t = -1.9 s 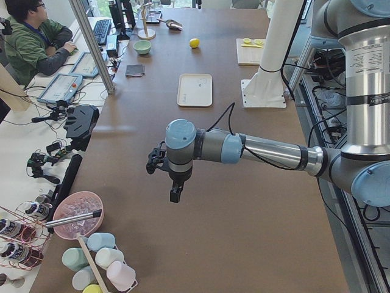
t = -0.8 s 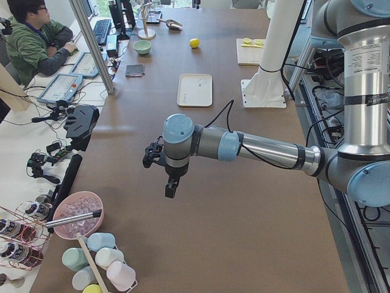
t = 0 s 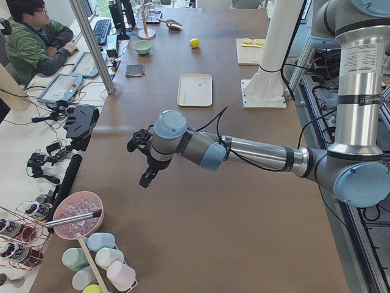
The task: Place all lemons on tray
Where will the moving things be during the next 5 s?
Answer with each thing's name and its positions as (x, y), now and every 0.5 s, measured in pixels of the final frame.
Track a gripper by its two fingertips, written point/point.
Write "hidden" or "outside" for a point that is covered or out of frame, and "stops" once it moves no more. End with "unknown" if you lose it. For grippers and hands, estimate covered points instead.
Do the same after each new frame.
green lemon: hidden hidden hidden hidden (175, 138) (175, 137) (175, 136) (177, 131) (184, 110) (190, 95) hidden
robot's left gripper: (146, 185)/(160, 167) (145, 179)/(160, 163) (152, 162)/(168, 150) (163, 148)/(176, 138) (168, 139)/(179, 129) (167, 141)/(178, 132) (169, 140)/(178, 132) (170, 132)/(175, 126) (177, 109)/(180, 102) (187, 97)/(189, 91) (189, 93)/(192, 81)
robot's right gripper: (191, 6)/(187, 0) (190, 12)/(186, 6) (191, 22)/(188, 17) (193, 26)/(190, 21) stops

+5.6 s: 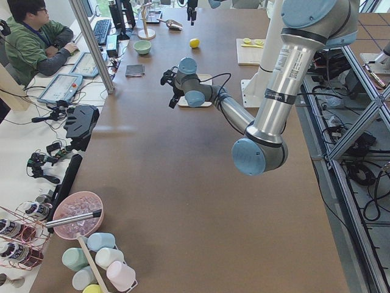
yellow lemon: (194, 43) (194, 43) (194, 43) (194, 44) (193, 44) (192, 55) (191, 67) (191, 80) (189, 81) stops
robot's left gripper: (172, 108)/(180, 97) (160, 126)/(171, 116) (159, 127)/(171, 117) (160, 127)/(171, 117) (160, 127)/(171, 117) (160, 128)/(171, 117) (160, 127)/(172, 117) (160, 127)/(172, 116) (160, 134)/(171, 124) (158, 148)/(171, 137) (154, 169)/(169, 155)
robot's right gripper: (193, 26)/(189, 21) (196, 34)/(192, 29) (199, 42)/(194, 36) (198, 47)/(193, 42) (196, 47)/(192, 44) (193, 59)/(191, 55) (192, 76)/(192, 71) (190, 81)/(190, 76) (184, 74)/(184, 68) (180, 61)/(179, 54) (180, 40)/(178, 33)

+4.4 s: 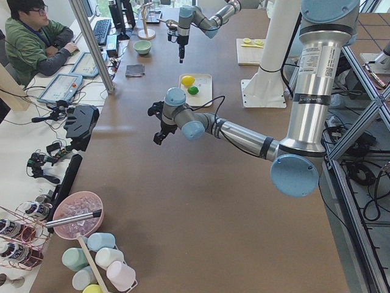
robot's left gripper: (159, 144)/(172, 134) (155, 161)/(169, 148) (155, 185)/(170, 168) (166, 211)/(179, 191) (171, 224)/(184, 203) (166, 221)/(177, 199) (169, 207)/(182, 187) (168, 201)/(181, 181) stops
robot's right gripper: (181, 65)/(180, 58) (180, 47)/(178, 40) (182, 22)/(180, 15) (191, 7)/(190, 1) (198, 7)/(197, 1) (200, 8)/(200, 1) stops

